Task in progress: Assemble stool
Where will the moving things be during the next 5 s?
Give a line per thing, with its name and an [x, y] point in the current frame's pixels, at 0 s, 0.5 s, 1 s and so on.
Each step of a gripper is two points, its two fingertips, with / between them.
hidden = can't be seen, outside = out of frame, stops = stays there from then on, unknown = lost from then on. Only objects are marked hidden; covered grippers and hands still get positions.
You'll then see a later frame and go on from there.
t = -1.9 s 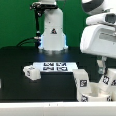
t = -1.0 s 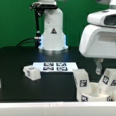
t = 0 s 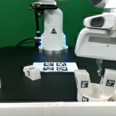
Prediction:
white stool leg: [108, 83] [107, 83] [106, 83] [105, 83] [104, 82] stops
white stool leg: [84, 83] [86, 86] [85, 86] [84, 86] [83, 86] [83, 86] [83, 86] [83, 86] [83, 86] [82, 85] [82, 85]
round white stool seat: [95, 95] [97, 97] [96, 97] [95, 97] [94, 97] [94, 97] [94, 97] [94, 97] [94, 97] [94, 97] [93, 97]
gripper: [104, 75]/outside [103, 74]/[114, 77] [108, 74]/[112, 78] [113, 75]/[113, 78] [107, 68]/outside [104, 67]/outside [101, 62]/outside [103, 66]/outside [100, 69]/[115, 66] [99, 78]/[113, 74] [101, 78]/[110, 77]

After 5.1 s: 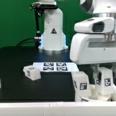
white stool leg: [104, 82] [106, 83] [107, 83] [110, 84] [113, 84] [112, 84] [108, 84] stops
white stool leg: [81, 85] [82, 85] [83, 85] [86, 86] [87, 85] [87, 84] [86, 86] stops
round white stool seat: [93, 97] [94, 97] [95, 97] [97, 97] [96, 96] [95, 96] [94, 97] stops
gripper: [100, 78]/[110, 77] [101, 78]/[114, 79] [103, 78]/[114, 80] [111, 78]/outside outside outside [113, 69]/outside [108, 68]/outside [101, 69]/outside [102, 70]/outside [100, 74]/outside

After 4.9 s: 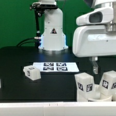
white stool leg: [108, 84] [110, 84] [110, 85] [108, 86] [107, 86] [108, 86] [106, 85] [105, 85] stops
gripper: [101, 72]/outside [105, 80]/outside [105, 80]/outside [106, 79]/outside [108, 79]/[115, 83] [114, 80]/[112, 83] [114, 77]/[114, 83] [110, 69]/outside [106, 66]/outside [103, 68]/outside [103, 72]/outside

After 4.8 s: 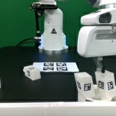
white stool leg: [105, 85] [105, 85] [105, 85] [107, 85] [108, 85] [110, 86] [110, 86] [111, 86] [110, 86] stops
white stool leg: [85, 86] [85, 86] [85, 86] [85, 86] [86, 86] [86, 86] [86, 86] [87, 86] [86, 86] stops
gripper: [104, 72]/outside [101, 75]/outside [100, 84]/outside [103, 83]/[113, 82] [104, 82]/outside [105, 81]/[115, 84] [110, 81]/[114, 85] [115, 81]/[113, 85] outside/[113, 85] outside/[112, 82] [113, 67]/[109, 71]

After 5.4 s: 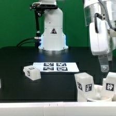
gripper: [110, 67]/[107, 70] [83, 57]/[87, 58] [74, 59]/[86, 59] [54, 63]/[74, 62] [48, 65]/[69, 64] [40, 69]/[59, 68] [39, 70]/[57, 68] [39, 68]/[57, 67] [32, 64]/[50, 63] [30, 68]/[47, 68] [29, 68]/[46, 69]

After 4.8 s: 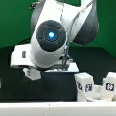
white stool leg: [32, 72] [32, 73] hidden hidden [38, 59] [54, 58] [61, 59] [76, 58] [92, 56] [97, 60] [94, 67]
gripper: [30, 68]/[47, 68] [21, 72]/[39, 73] [21, 73]/[38, 75] [25, 72]/[34, 74] [33, 58]/[42, 60] [51, 53]/[61, 54] [57, 52]/[67, 53] [86, 47]/[98, 47] [88, 49]/[101, 49] [91, 51]/[104, 51] [88, 58]/[101, 58]

